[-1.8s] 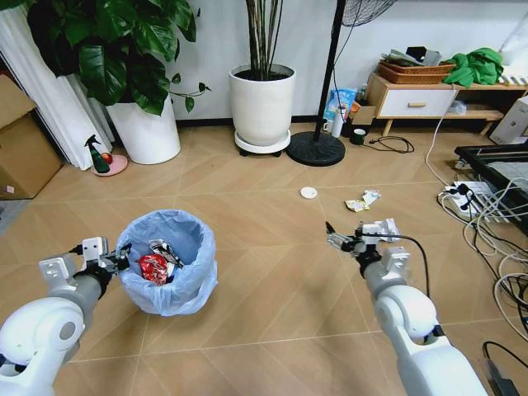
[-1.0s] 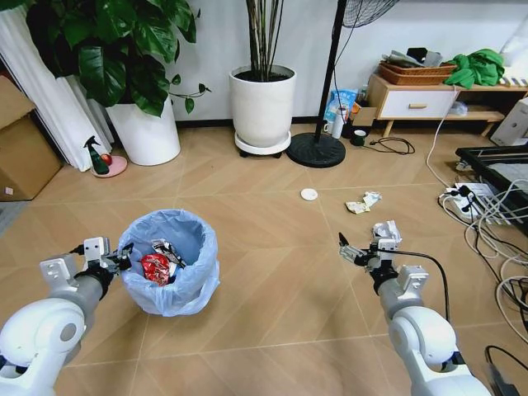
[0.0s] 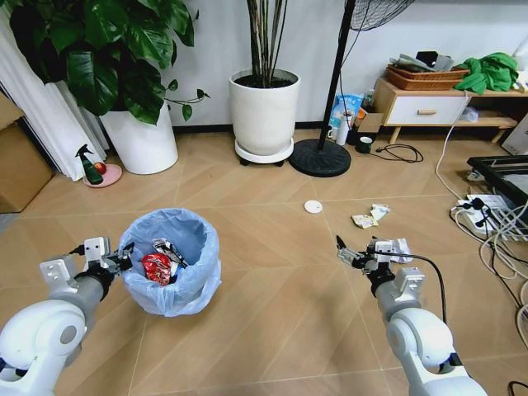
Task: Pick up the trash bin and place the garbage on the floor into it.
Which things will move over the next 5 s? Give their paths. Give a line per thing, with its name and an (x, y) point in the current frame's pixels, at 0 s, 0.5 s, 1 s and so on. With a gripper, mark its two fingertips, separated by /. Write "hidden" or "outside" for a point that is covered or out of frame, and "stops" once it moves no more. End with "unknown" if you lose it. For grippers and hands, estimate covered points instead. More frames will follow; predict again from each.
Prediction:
crumpled brown paper: hidden hidden hidden hidden (389, 328) (377, 329) (364, 329) (354, 331) stops
crumpled white paper: (398, 251) (389, 252) (381, 252) (385, 262) (381, 264) (368, 264) (356, 266) (348, 267) stops
yellow snack wrapper: (365, 221) (358, 221) (350, 222) (353, 231) (349, 233) (338, 233) (327, 233) (321, 233) stops
white and pale blue wrapper: (380, 212) (373, 212) (366, 213) (369, 221) (366, 222) (355, 222) (344, 223) (338, 223) stops
robot's right gripper: (370, 237)/(340, 237) (370, 238)/(339, 238) (369, 239)/(338, 239) (369, 240)/(338, 240) (368, 242)/(337, 243) (367, 243)/(337, 243) (368, 244)/(337, 244) (376, 257)/(346, 257) (382, 288)/(355, 293) (368, 308)/(345, 318) (365, 314)/(345, 327)

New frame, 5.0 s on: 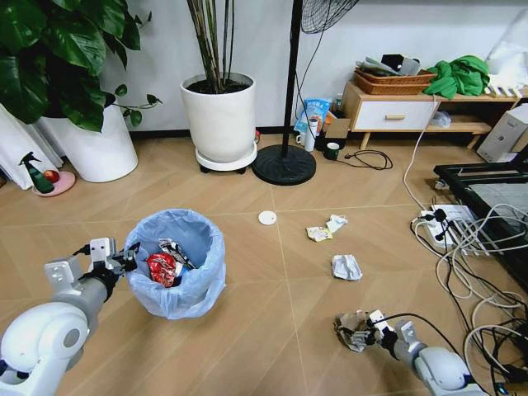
trash bin with blue liner: (176, 263) (175, 262) (175, 265) (181, 262) (203, 251) (206, 249) (209, 246) (210, 244) (200, 243) (185, 245) (178, 246)
crumpled brown paper: (352, 331) (348, 335) (342, 322) (333, 261) (286, 196) (248, 202) (210, 208) (210, 225) (210, 235) (195, 237) (190, 238)
robot's left gripper: (138, 246)/(138, 246) (139, 245)/(139, 245) (139, 246)/(140, 246) (146, 240)/(147, 240) (174, 231)/(175, 231) (180, 227)/(180, 227) (180, 225)/(181, 225) (182, 223)/(182, 223) (172, 224)/(172, 224) (152, 227)/(152, 227) (145, 228)/(145, 228)
robot's right gripper: (365, 314)/(345, 327) (353, 323)/(336, 334) (344, 318)/(339, 321) (338, 247)/(337, 247) (272, 172)/(271, 172) (204, 197)/(204, 197) (208, 201)/(198, 208) (220, 195)/(196, 210) (274, 176)/(249, 182) (350, 224)/(326, 226) (361, 257)/(339, 258)

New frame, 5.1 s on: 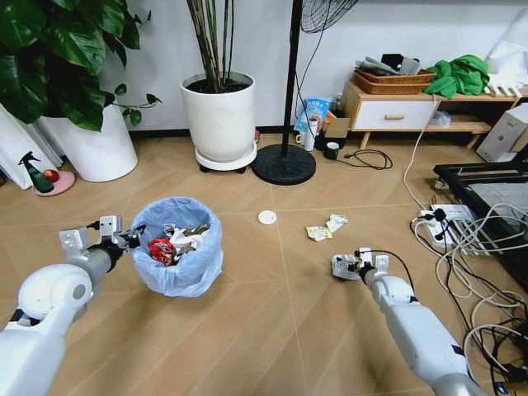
trash bin with blue liner: (177, 246) (177, 247) (179, 247) (179, 248) (183, 249) (190, 249) (194, 248) (197, 247) (189, 247) (184, 246) (182, 247)
crumpled brown paper: (189, 238) (190, 238) (191, 239) (192, 240) (196, 240) (202, 241) (206, 241) (208, 241) (202, 240) (198, 239) (196, 239)
crumpled white paper: (346, 267) (346, 267) (342, 269) (334, 255) (294, 208) (236, 183) (210, 213) (188, 238) (180, 238) (174, 238) (173, 239)
yellow snack wrapper: (319, 233) (319, 233) (319, 233) (319, 233) (319, 233) (319, 233) (319, 233) (319, 233) hidden (320, 235) (323, 248)
robot's left gripper: (144, 228)/(144, 228) (144, 229)/(144, 229) (146, 229)/(146, 229) (147, 229)/(147, 229) (147, 232)/(147, 232) (160, 229)/(160, 229) (167, 227)/(167, 227) (167, 227)/(167, 227) (156, 228)/(156, 228) (151, 226)/(151, 226) (147, 228)/(147, 228)
robot's right gripper: (361, 257)/(338, 257) (353, 258)/(333, 259) (347, 264)/(337, 264) (342, 256)/(342, 256) (304, 193)/(304, 193) (221, 162)/(221, 162) (192, 196)/(188, 199) (201, 193)/(183, 203) (278, 161)/(251, 165) (314, 178)/(288, 179) (319, 193)/(293, 193)

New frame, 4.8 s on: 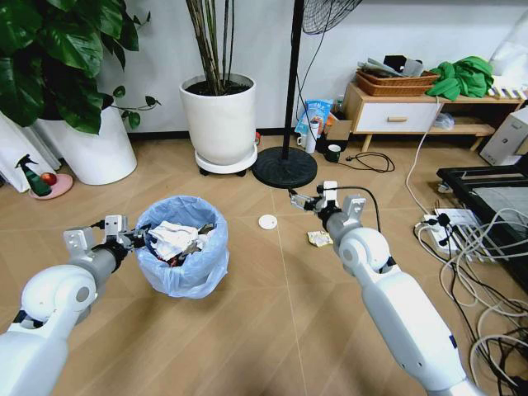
crumpled white paper: (173, 238) (173, 240) (171, 243) (169, 245) (167, 246) (169, 248) (171, 249) (173, 249) stops
yellow snack wrapper: (321, 238) (327, 262) (331, 278) (332, 280) (332, 280) (332, 280) (332, 280) (332, 281) (332, 282) (336, 275) (327, 240)
robot's right gripper: (317, 187)/(291, 187) (324, 198)/(298, 198) (342, 209)/(315, 210) (368, 224)/(340, 224) (375, 253)/(352, 256) (352, 272)/(331, 278) (341, 275)/(321, 279) (338, 277)/(323, 280) (333, 280)/(329, 281) (332, 276)/(332, 276) (334, 244)/(334, 244)

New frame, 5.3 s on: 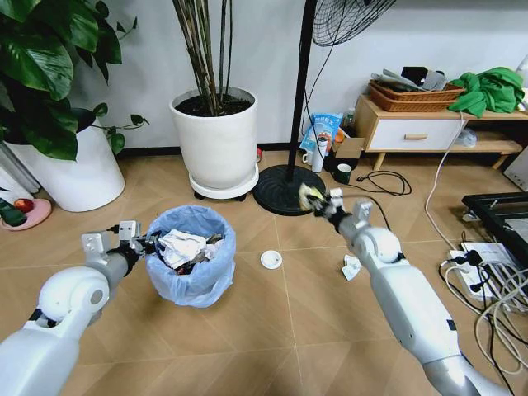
trash bin with blue liner: (191, 256) (204, 249) (211, 245) (209, 243) (205, 242) (201, 241) (202, 243) (203, 243) (202, 243) (203, 244) (207, 245)
crumpled brown paper: (205, 249) (216, 244) hidden hidden hidden hidden hidden hidden hidden hidden hidden
crumpled white paper: (182, 248) (194, 241) (202, 236) (200, 235) (195, 235) (191, 233) (192, 235) (193, 235) (193, 236) (193, 237) (198, 238)
yellow snack wrapper: (311, 197) (235, 177) (206, 209) (210, 219) (208, 220) (205, 219) (206, 220) (207, 220) (207, 221) (207, 222) (212, 223)
white and pale blue wrapper: (352, 266) hidden hidden hidden hidden (352, 266) (352, 266) (352, 266) (349, 256) (330, 218) (275, 185)
robot's left gripper: (159, 234)/(159, 234) (174, 228)/(174, 228) (181, 223)/(181, 223) (180, 222)/(180, 222) (171, 221)/(171, 221) (169, 221)/(170, 221) (171, 222)/(171, 222) (171, 222)/(172, 222) (171, 222)/(172, 222) (171, 223)/(171, 223) (177, 224)/(177, 224)
robot's right gripper: (308, 195)/(308, 195) (229, 176)/(229, 176) (210, 201)/(208, 203) (239, 180)/(222, 188) (336, 204)/(312, 207) (367, 254)/(344, 251) (365, 266)/(343, 261) (357, 270)/(343, 267) (352, 267)/(350, 267) (337, 222)/(337, 222) (275, 182)/(275, 182)

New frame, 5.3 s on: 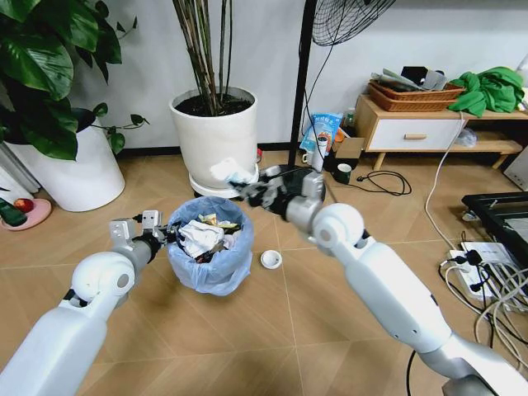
trash bin with blue liner: (210, 245) (210, 244) (210, 242) (207, 242) (194, 244) (182, 245) (177, 242) (177, 239) (184, 240) (189, 241) (193, 240)
crumpled white paper: (201, 238) (201, 238) (200, 237) (197, 237) (184, 239) (171, 240) (165, 238) (166, 235) (173, 237) (179, 237) (183, 236)
yellow snack wrapper: (215, 223) hidden hidden hidden (200, 226) (195, 226) (190, 223) (191, 221) (198, 223) (202, 223) (206, 222)
white and pale blue wrapper: (231, 173) (221, 191) (212, 208) (204, 217) (190, 218) (178, 217) (172, 213) (172, 211) (180, 213) (185, 213) (189, 212)
robot's left gripper: (179, 224)/(179, 224) (181, 223)/(181, 223) (182, 221)/(182, 221) (178, 221)/(178, 221) (162, 225)/(162, 225) (149, 227)/(149, 227) (140, 221)/(140, 221) (144, 218)/(144, 218) (153, 218)/(153, 218) (158, 220)/(158, 220) (162, 218)/(162, 218)
robot's right gripper: (233, 182)/(233, 182) (216, 212)/(211, 215) (219, 209)/(201, 221) (232, 194)/(208, 208) (296, 181)/(272, 188) (328, 224)/(307, 233) (328, 234)/(306, 243) (305, 248)/(284, 254) (297, 248)/(277, 256) stops

